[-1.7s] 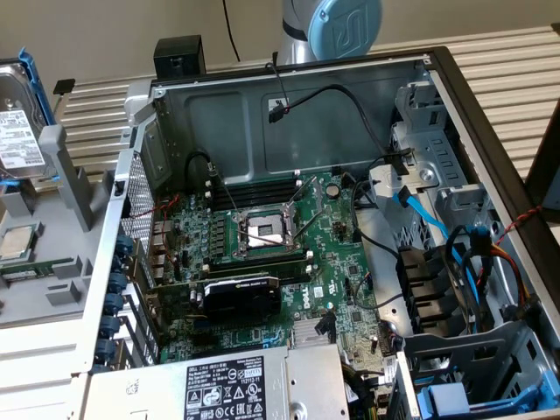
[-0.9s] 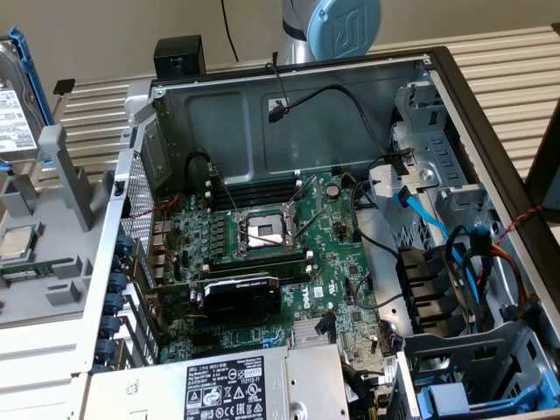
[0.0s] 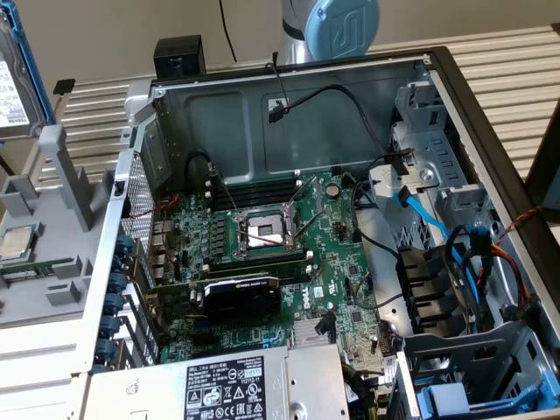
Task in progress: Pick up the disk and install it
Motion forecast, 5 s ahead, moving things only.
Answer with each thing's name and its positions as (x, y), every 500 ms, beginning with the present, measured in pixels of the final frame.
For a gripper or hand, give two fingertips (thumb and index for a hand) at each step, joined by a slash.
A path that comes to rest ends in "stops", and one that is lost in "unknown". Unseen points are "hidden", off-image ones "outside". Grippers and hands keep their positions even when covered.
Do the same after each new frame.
hard disk in blue caddy: (4, 78) (3, 63) (3, 48) (4, 36) (8, 26) (13, 20) (18, 15) (23, 10) (29, 11) (32, 12) (36, 13)

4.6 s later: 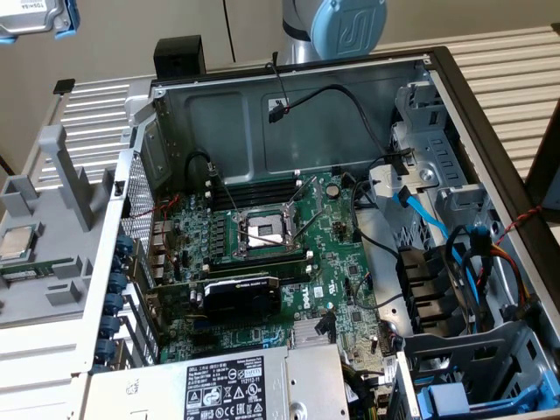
hard disk in blue caddy: (32, 12) (37, 13) (44, 13) (54, 13) (65, 14) (76, 14) (81, 15) (89, 17) (104, 17) (123, 18) (143, 18)

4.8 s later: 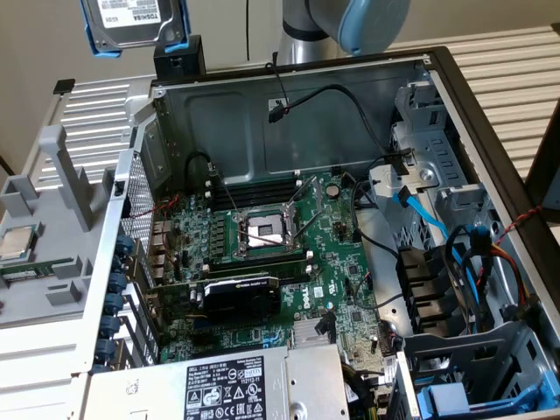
hard disk in blue caddy: (135, 18) (155, 18) (167, 19) (175, 21) (188, 23) (205, 24) (227, 24) (246, 25) (266, 26) (285, 26) (302, 27)

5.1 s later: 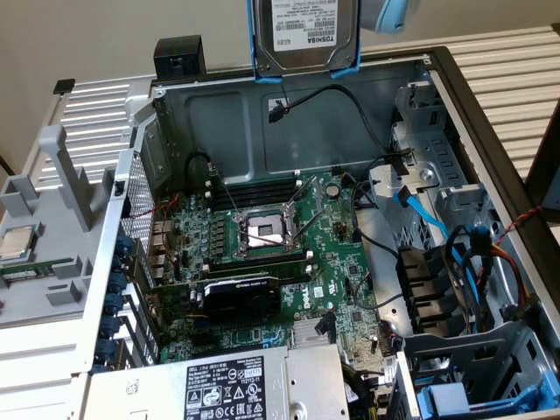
hard disk in blue caddy: (304, 27) (309, 27) (312, 27) (315, 28) (318, 30) (322, 32) (325, 34) (328, 37) (331, 39) stops
human hand: outside outside outside outside outside outside outside outside outside (557, 335)/(525, 310) (558, 336)/(545, 307)

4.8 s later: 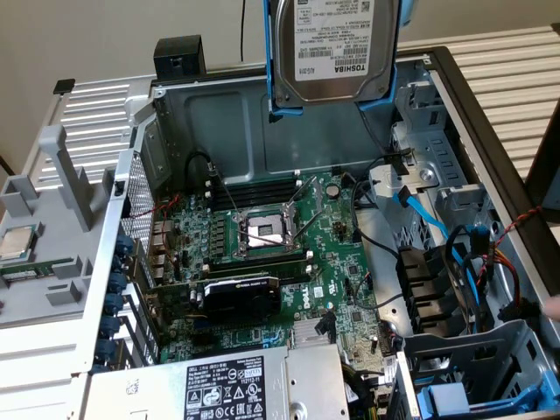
hard disk in blue caddy: (333, 39) (333, 39) (333, 40) (333, 41) (334, 42) (335, 44) (338, 45) (343, 45) (349, 43) (354, 44) (358, 48)

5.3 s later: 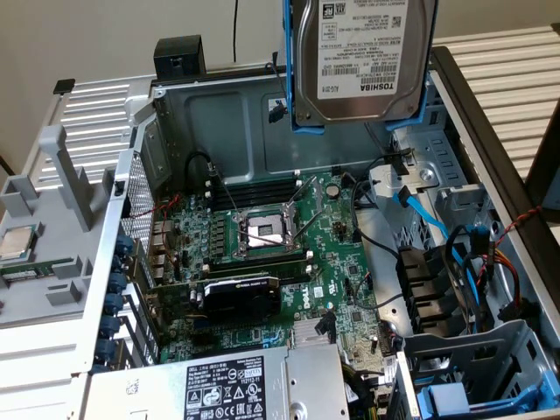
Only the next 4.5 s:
hard disk in blue caddy: (361, 50) (367, 49) (383, 47) (395, 50) (405, 54) (413, 63) (423, 72) (435, 82) (455, 86) (477, 90)
robot gripper: outside outside outside outside outside outside outside (387, 4)/(380, 0) (408, 8)/(399, 1) (431, 13)/(421, 3)

